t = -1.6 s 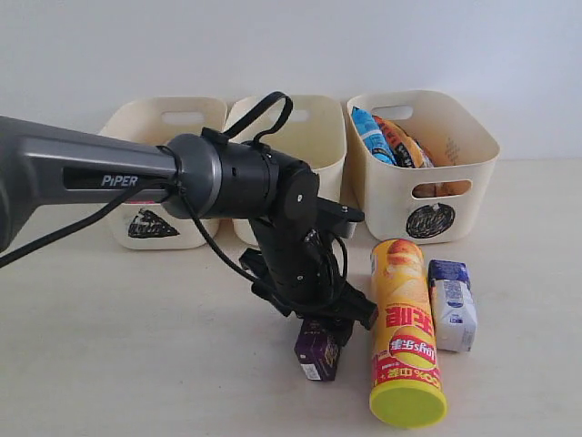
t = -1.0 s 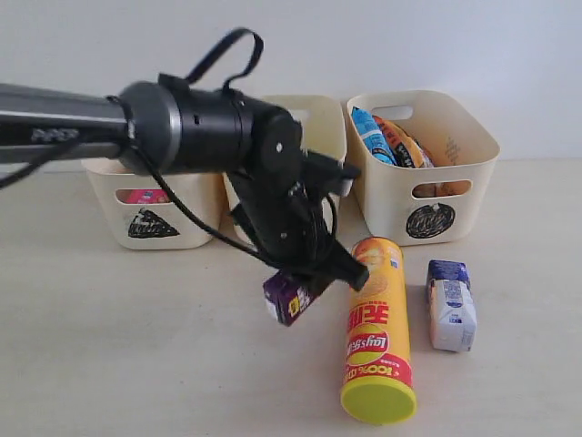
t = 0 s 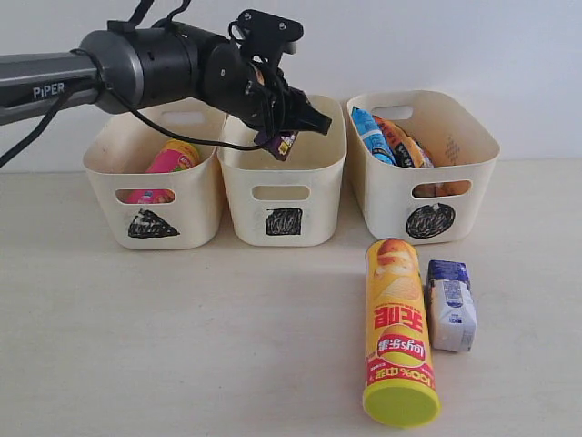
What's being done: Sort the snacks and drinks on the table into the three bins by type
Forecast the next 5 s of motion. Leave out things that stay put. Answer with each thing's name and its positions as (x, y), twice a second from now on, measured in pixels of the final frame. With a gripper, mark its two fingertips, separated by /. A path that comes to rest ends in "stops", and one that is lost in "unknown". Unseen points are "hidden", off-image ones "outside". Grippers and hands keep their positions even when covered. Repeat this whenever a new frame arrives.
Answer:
yellow Lay's chip can: (397, 330) (390, 329) (382, 328) (380, 328) (385, 329) (390, 330) (390, 330) (390, 330) (384, 329) (356, 325) (324, 236)
robot's left gripper: (284, 116)/(305, 123) (263, 118)/(314, 136) (235, 118)/(264, 130) (267, 160)/(270, 162) (343, 247)/(346, 249) (400, 302)/(407, 306) (373, 295)/(453, 342) (359, 281)/(437, 319) (354, 290)/(424, 326) (347, 307)/(393, 335) (334, 244)/(382, 275)

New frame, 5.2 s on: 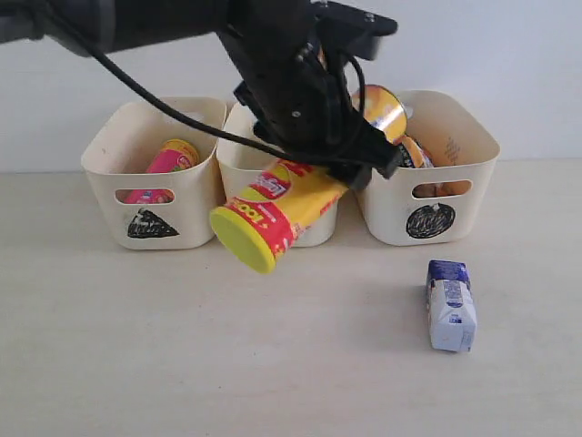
yellow Lay's chip can: (310, 178) (177, 100) (148, 64) (170, 99) (182, 149) (187, 161) stops
robot's left gripper: (315, 165)/(368, 193) (182, 92)/(232, 108) (132, 39)/(180, 48) (162, 80)/(204, 89) (144, 101)/(207, 114) (132, 91)/(136, 92) (185, 151)/(188, 152) (387, 238)/(390, 241) (438, 264)/(487, 301) (435, 268)/(512, 315) (423, 283)/(481, 315)

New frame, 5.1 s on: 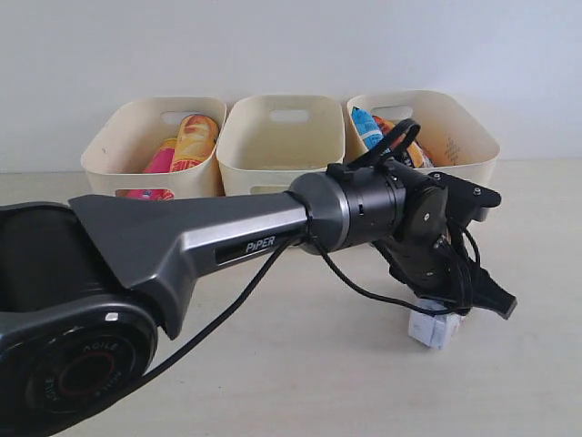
blue and white milk carton: (442, 310) (436, 303) (421, 229) (369, 195) (318, 161) (282, 137) (304, 154) stops
robot's left gripper: (432, 289)/(473, 311) (435, 284)/(465, 301) (421, 208)/(451, 226) (332, 87)/(362, 100) (287, 85)/(313, 101) (274, 110)/(305, 126) (257, 108)/(295, 128) (256, 115)/(259, 116) (217, 152)/(220, 154) (174, 220)/(177, 222) (102, 216)/(106, 218)

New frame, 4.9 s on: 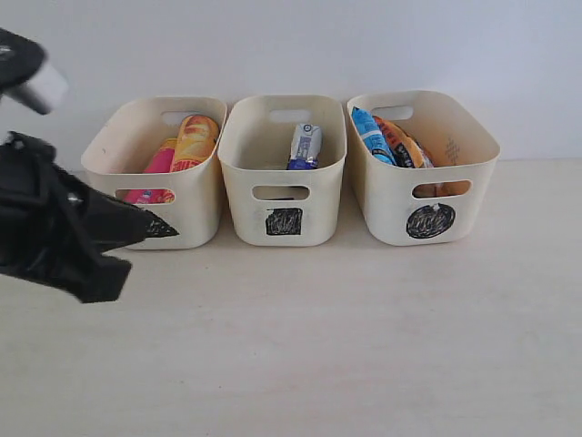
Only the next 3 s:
robot's left gripper: (141, 225)/(145, 227) outside outside outside outside outside outside

